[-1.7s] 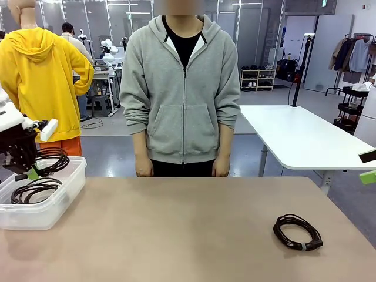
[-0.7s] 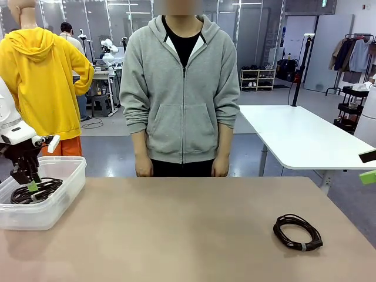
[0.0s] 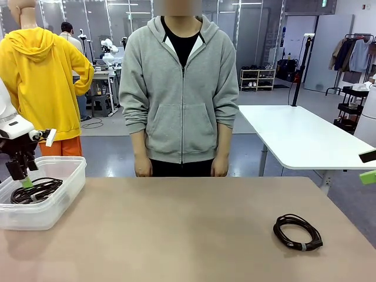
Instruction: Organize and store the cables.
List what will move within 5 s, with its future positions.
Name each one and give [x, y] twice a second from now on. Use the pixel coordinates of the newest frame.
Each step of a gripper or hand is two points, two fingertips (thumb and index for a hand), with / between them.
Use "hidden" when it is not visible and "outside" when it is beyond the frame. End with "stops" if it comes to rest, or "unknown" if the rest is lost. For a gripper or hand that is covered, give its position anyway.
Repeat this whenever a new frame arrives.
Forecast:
robot's left gripper: [28, 187]/[35, 171] [29, 187]/[36, 172] [29, 187]/[36, 172] [29, 187]/[36, 172] [32, 172]/[41, 156] [26, 163]/[34, 144] [16, 181]/[10, 162] [15, 187]/[9, 167] stops
robot's right gripper: [360, 159]/[360, 178] [360, 159]/[360, 178] [360, 159]/[360, 178] [360, 159]/[360, 178] [355, 154]/[358, 174] [331, 159]/[345, 182] [323, 189]/[339, 211] [322, 198]/[337, 220] [317, 209]/[332, 232] [306, 223]/[316, 247] [303, 239]/[312, 263]

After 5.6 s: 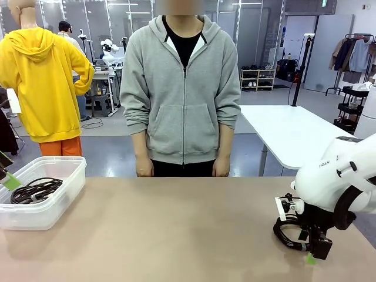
coiled black cable: [298, 233] [299, 234] [303, 230] [263, 226] [224, 222] [185, 218] [183, 224] [181, 231] stops
robot's left gripper: [15, 186]/[9, 166] [15, 186]/[9, 166] [15, 186]/[9, 166] [15, 186]/[9, 166] [15, 186]/[9, 166] [15, 186]/[9, 165] [15, 186]/[9, 165] [15, 186]/[9, 165] [43, 195]/[39, 175] [118, 202]/[115, 180] [185, 212]/[180, 190]
robot's right gripper: [305, 251]/[306, 256] [305, 252]/[305, 252] [303, 244]/[304, 248] [289, 220]/[290, 224] [228, 216]/[229, 220] [184, 228]/[184, 232] [178, 238]/[177, 242] [178, 224]/[175, 244] [191, 209]/[188, 228] [244, 194]/[245, 213] [304, 187]/[312, 208]

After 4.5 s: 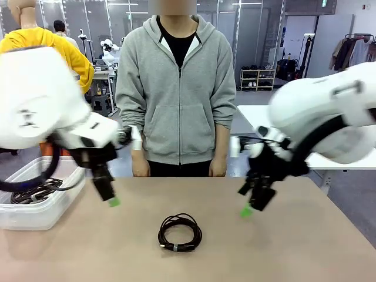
robot's left gripper: [118, 202]/[115, 180] [185, 212]/[180, 190] [202, 214]/[198, 193] [204, 218]/[202, 197] [203, 215]/[201, 195] [191, 220]/[191, 198] [156, 242]/[161, 216] [164, 240]/[168, 214] [163, 240]/[167, 214] [166, 240]/[168, 215] [174, 244]/[176, 221]
robot's right gripper: [244, 194]/[245, 213] [304, 187]/[312, 208] [366, 183]/[375, 203] [372, 182]/outside stops

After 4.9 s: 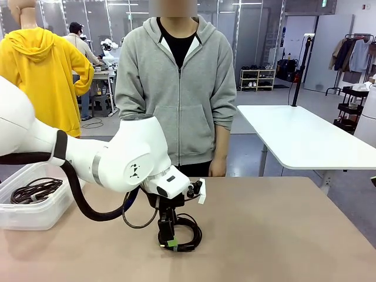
coiled black cable: [180, 233] [180, 233] [180, 233] [180, 231] [177, 221] [165, 199] [162, 195] [126, 181] [85, 169] [44, 159] [31, 156]
robot's left gripper: [174, 243]/[175, 219] [175, 247]/[176, 225] [179, 248]/[179, 245] [178, 244]/[178, 244] [175, 239]/[175, 234] [159, 211]/[160, 206] [157, 210]/[158, 205] [123, 197]/[126, 193] [48, 186]/[52, 181] [16, 177]/[20, 172] [23, 167]/[25, 164]

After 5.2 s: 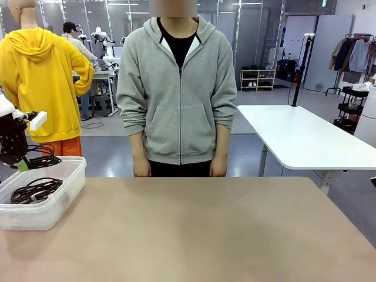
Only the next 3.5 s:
coiled black cable: [32, 157] [35, 161] [36, 175] [36, 188] stops
hand on the left: [150, 176]/[145, 181] [150, 176]/[146, 181] [151, 176]/[146, 181] [152, 176]/[147, 181] [153, 176]/[148, 181] [153, 176]/[149, 181] [155, 176]/[151, 181] [158, 176]/[154, 181]
hand on the right: [211, 176]/[216, 181] [211, 176]/[216, 181] [212, 176]/[217, 181] [212, 176]/[217, 181] [213, 176]/[218, 181] [214, 176]/[219, 181] [216, 176]/[221, 181] [219, 176]/[224, 181]
robot's left gripper: [25, 171]/[28, 168] [27, 174]/[29, 171] [32, 184]/[36, 179] [29, 189]/[38, 178] stops

